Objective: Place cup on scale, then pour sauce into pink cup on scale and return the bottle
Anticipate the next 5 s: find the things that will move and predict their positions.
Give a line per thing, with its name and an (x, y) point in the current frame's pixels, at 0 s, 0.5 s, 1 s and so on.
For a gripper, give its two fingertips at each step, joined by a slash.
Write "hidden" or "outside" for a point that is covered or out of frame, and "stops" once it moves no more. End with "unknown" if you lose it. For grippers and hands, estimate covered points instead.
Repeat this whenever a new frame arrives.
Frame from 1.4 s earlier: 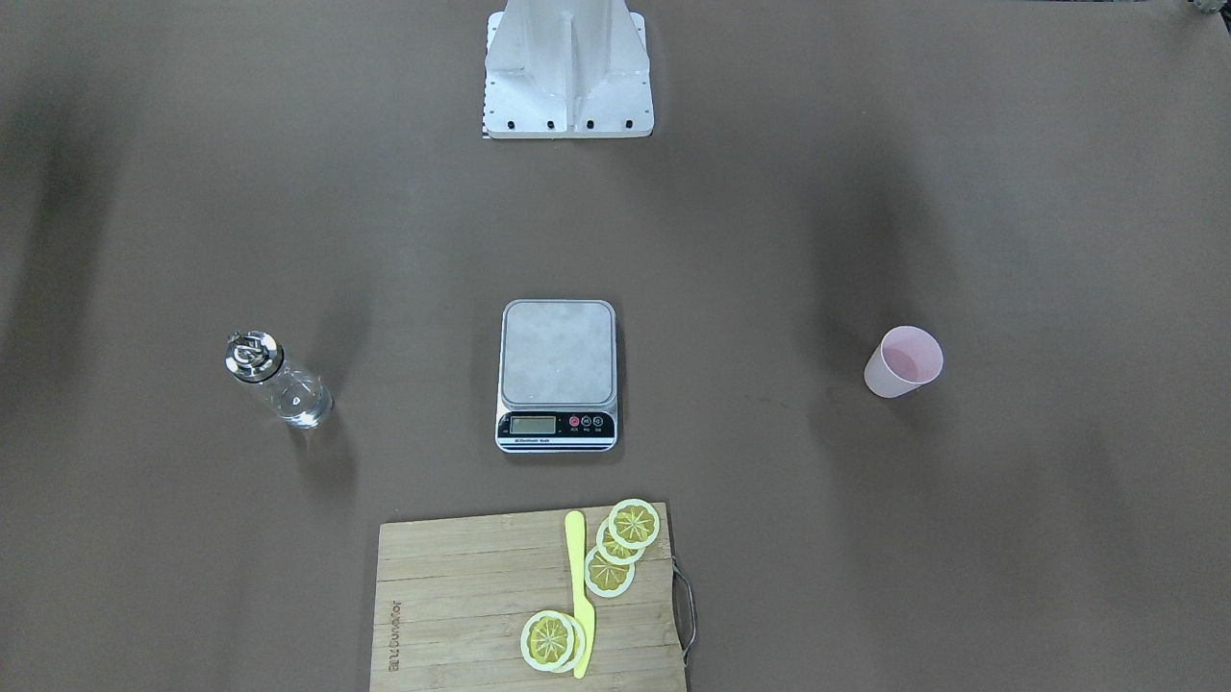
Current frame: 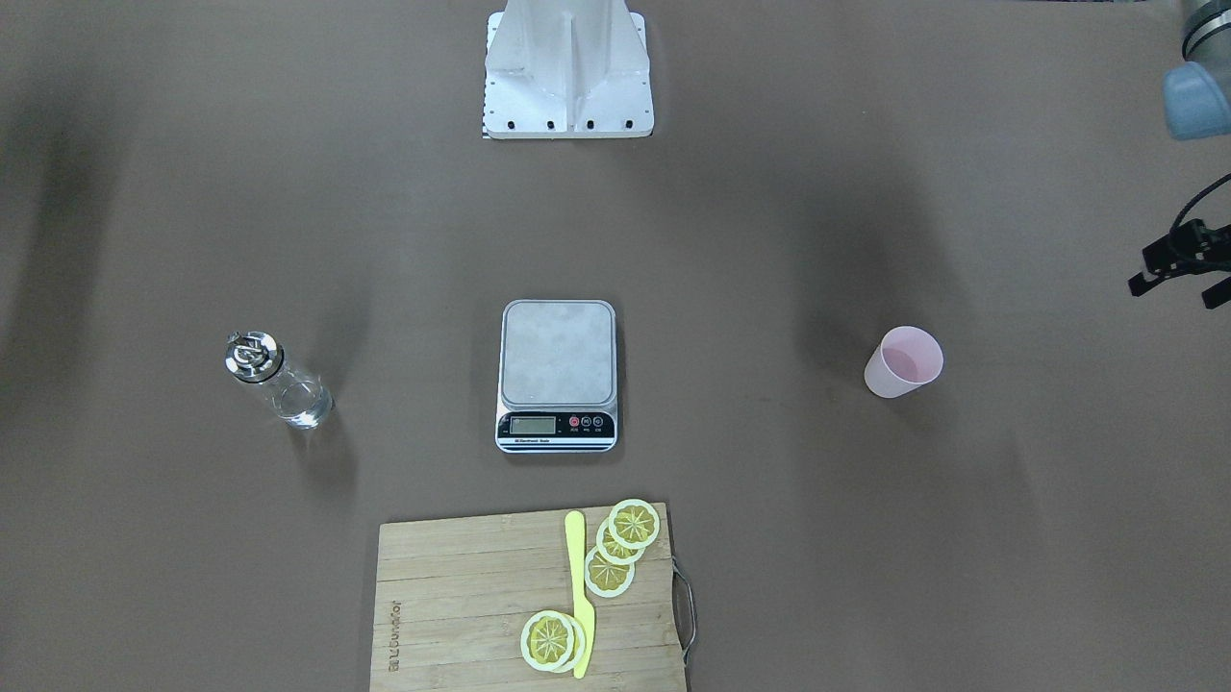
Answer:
pink cup: (902, 361) (902, 361) (902, 361) (901, 361) (894, 361) (887, 361) (838, 355) (706, 338) (582, 322) (569, 330) (558, 338)
robot's left gripper: (1207, 302)/(1138, 290) (1062, 344)/(991, 343) (992, 346)/(923, 347) (983, 353)/(919, 355) (976, 360)/(922, 363) (942, 364)/(909, 364) (882, 364)/(880, 363) (727, 349)/(725, 349) (617, 335)/(615, 335) (592, 336)/(590, 336) (610, 340)/(567, 337)

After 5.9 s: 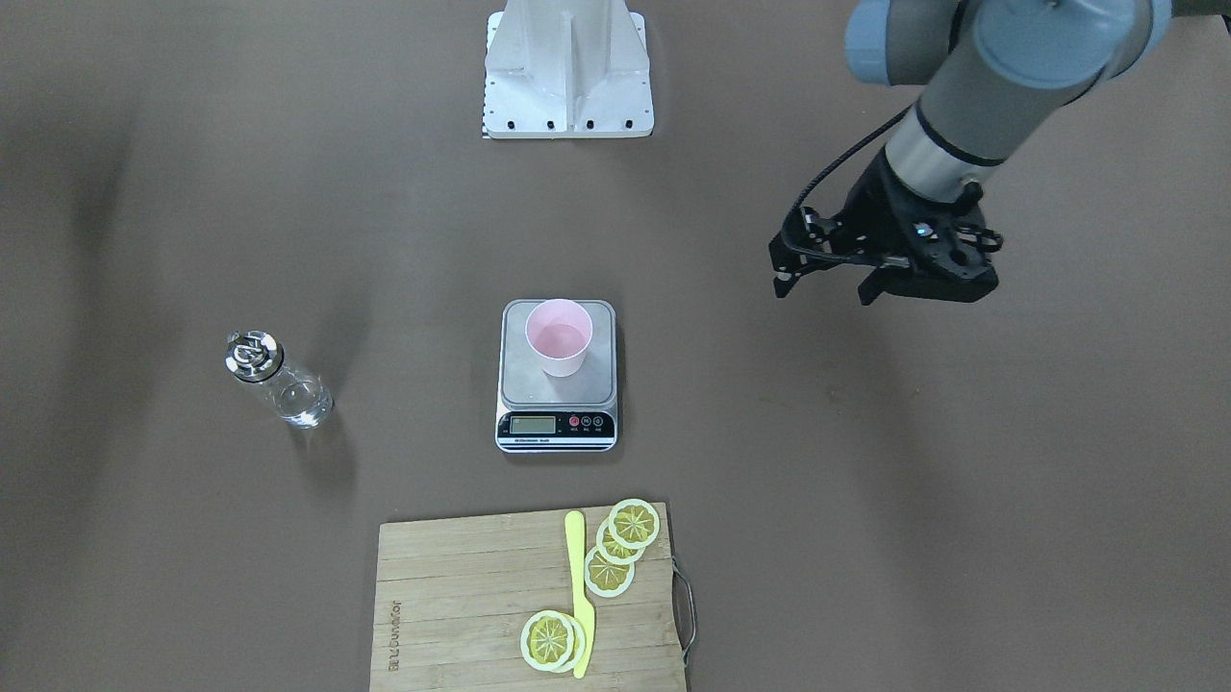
robot's left gripper: (855, 300)/(777, 293) (944, 310)/(866, 307) (990, 320)/(911, 319) (1090, 338)/(1004, 330) (1133, 349)/(1043, 341) (1152, 353)/(1060, 345) (1157, 353)/(1064, 345) stops
robot's right gripper: outside outside (70, 208)/outside (159, 236)/(93, 292) (232, 267)/(169, 320) (256, 294)/(190, 346) (286, 318)/(224, 368) (307, 332)/(249, 383) (313, 351)/(255, 400) (304, 364)/(241, 411) (319, 358)/(260, 403)

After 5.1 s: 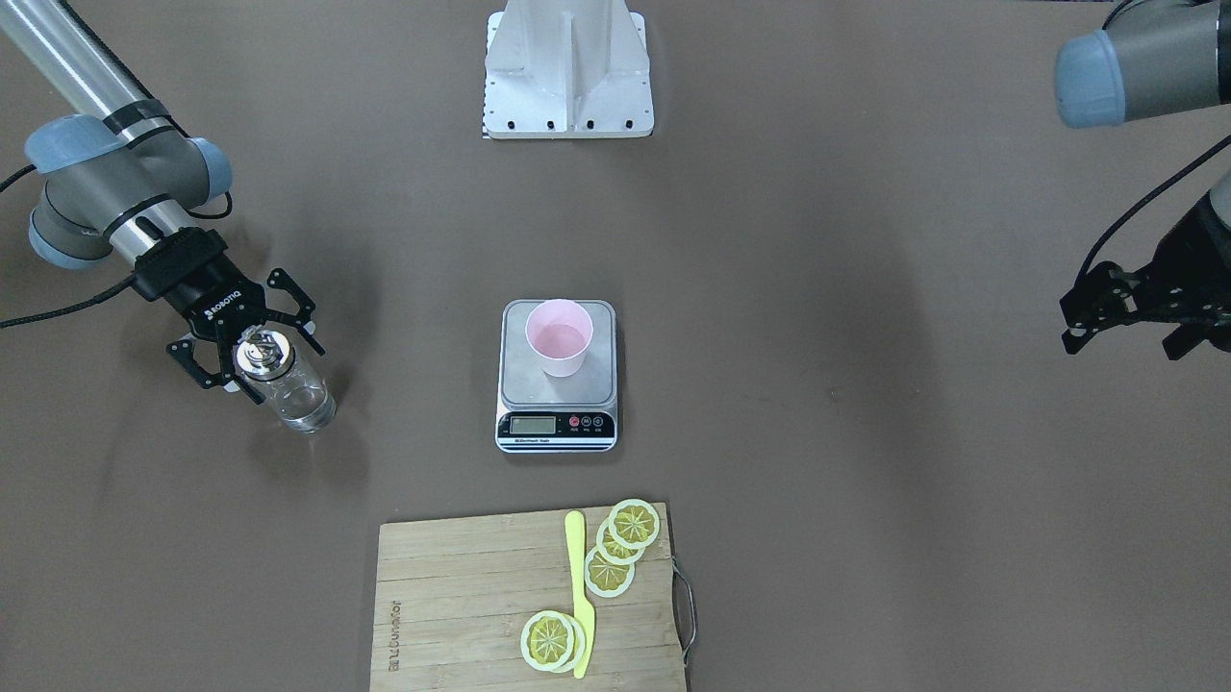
clear glass bottle with metal spout: (285, 381) (286, 385) (287, 389) (291, 391) (308, 383) (324, 374) (339, 363) (352, 344) (365, 325) (379, 319) (395, 325)
robot's right gripper: (322, 358)/(264, 402) (327, 370)/(269, 413) (321, 380)/(271, 416) (323, 387)/(274, 421) (319, 402)/(268, 433) (333, 409)/(279, 435) (380, 356)/(324, 369) (415, 333)/(366, 339) (411, 327)/(369, 329) (401, 325)/(367, 325) (420, 336)/(394, 336)

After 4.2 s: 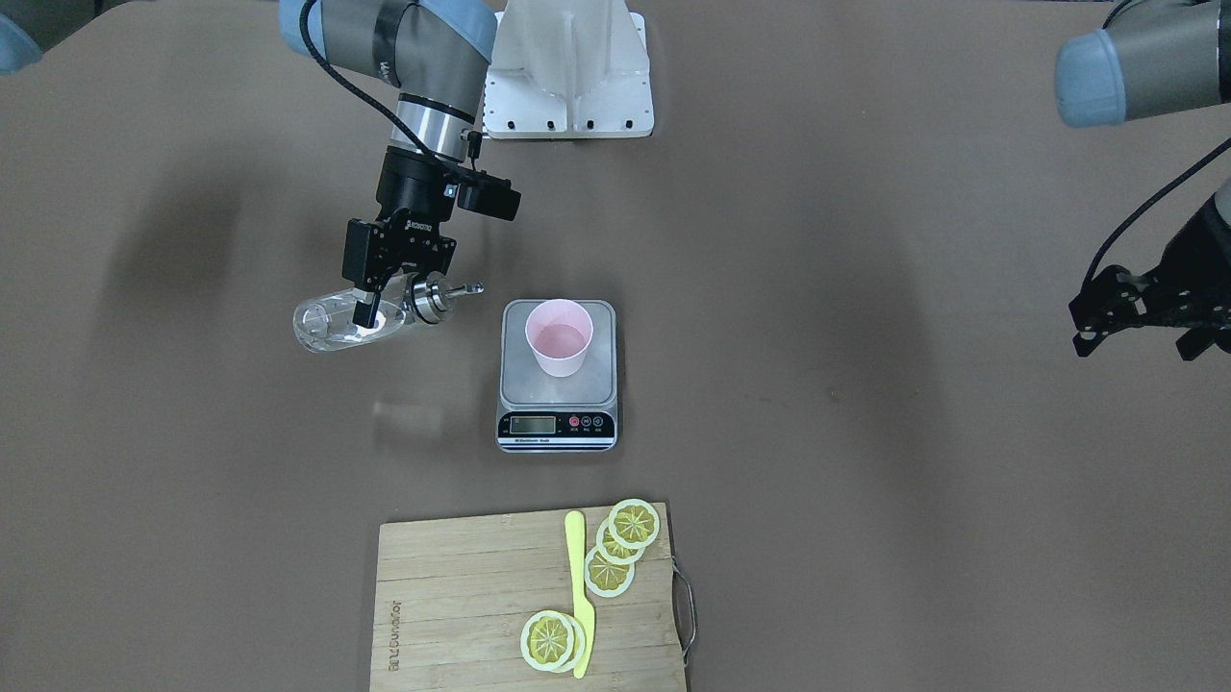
clear glass bottle with metal spout: (371, 315) (387, 322) (402, 330) (414, 340) (419, 340) (418, 333) (414, 331) (409, 331) (403, 331) stops
robot's right gripper: (404, 325)/(365, 326) (409, 329)/(380, 329) (430, 343)/(407, 341) (441, 354)/(422, 352) (434, 357)/(423, 353) (429, 350)/(425, 345) (427, 347)/(428, 342) (425, 347)/(426, 343) (417, 347)/(420, 342) (410, 336)/(408, 328) (416, 326)/(399, 320)

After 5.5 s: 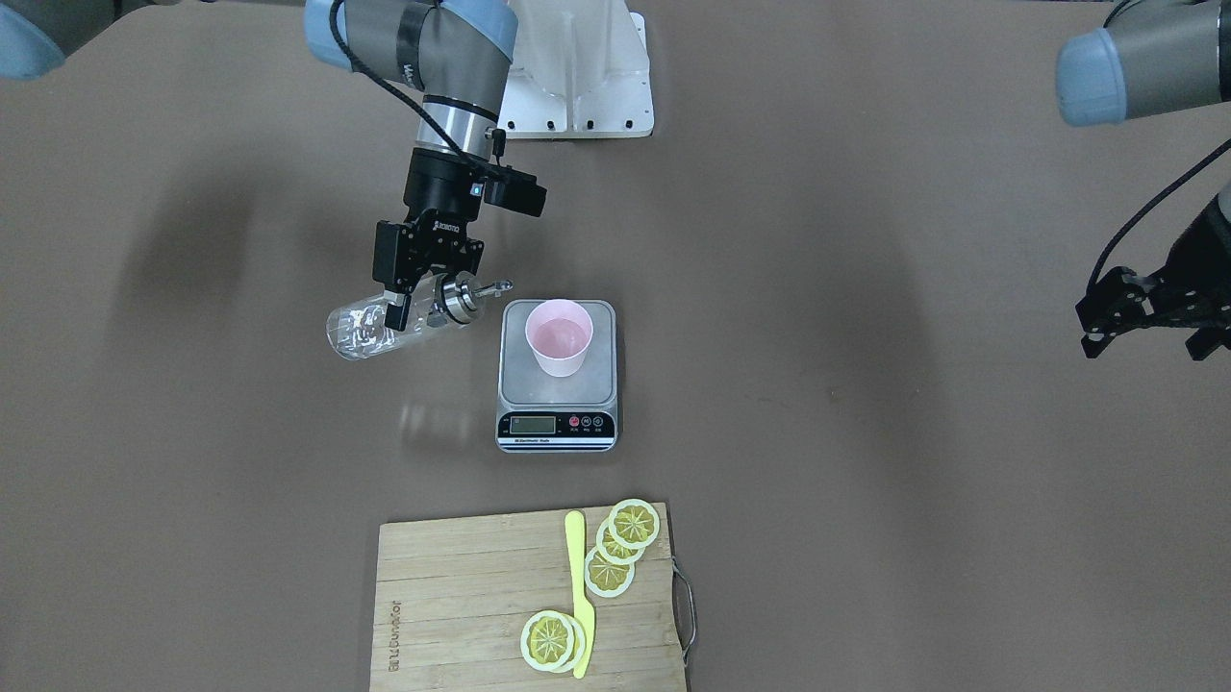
clear glass bottle with metal spout: (400, 317) (347, 330) (295, 343) (256, 349) (222, 353) (188, 357) (188, 358) (193, 359) (197, 358) stops
robot's right gripper: (434, 328)/(397, 328) (405, 347)/(349, 353) (333, 357)/(270, 363) (268, 361)/(208, 362) (223, 365)/(166, 362) (207, 375)/(151, 369) (208, 376)/(153, 370) (216, 378)/(161, 372) (216, 373)/(153, 366) (224, 360)/(146, 352) (242, 312)/(163, 309)

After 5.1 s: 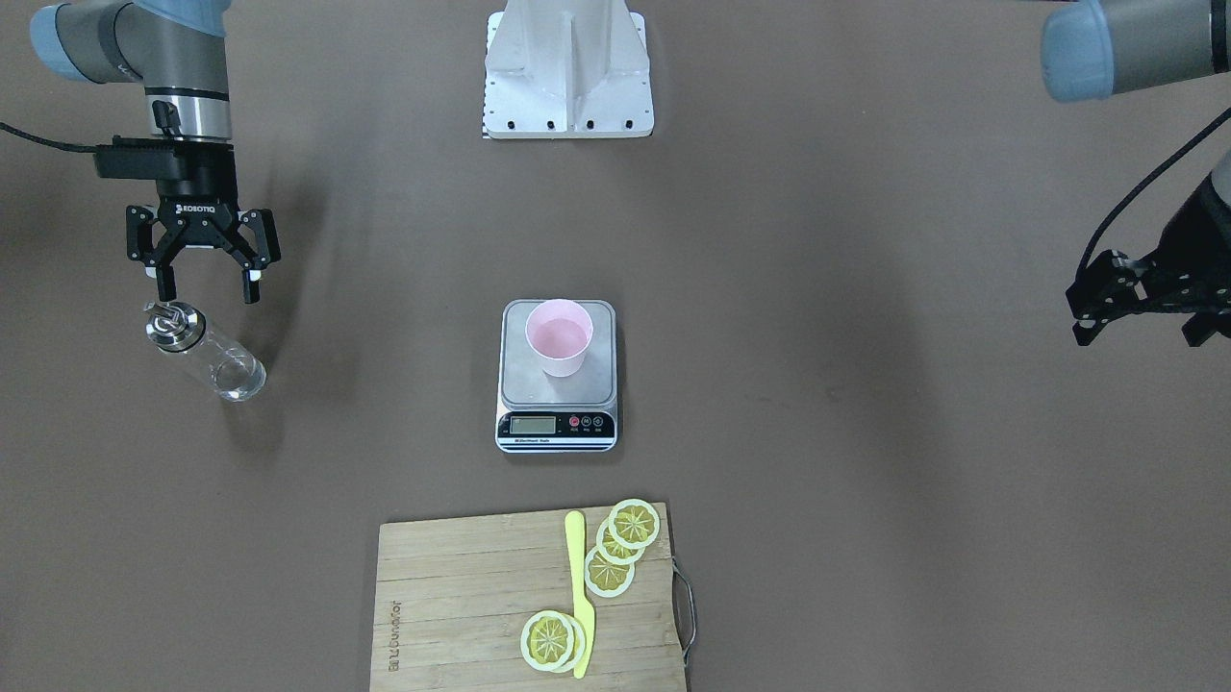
robot's left gripper: (1185, 340)/(1083, 338) (1185, 339)/(1083, 338) (1185, 339)/(1083, 338) (1184, 338)/(1082, 338) (1188, 338)/(1085, 339) (1186, 338)/(1084, 339) (1204, 340)/(1108, 337) outside outside outside outside
robot's right gripper: (247, 304)/(169, 302) (227, 270)/(148, 269) (195, 263)/(114, 262) (92, 294)/(13, 304) outside outside outside outside outside outside outside

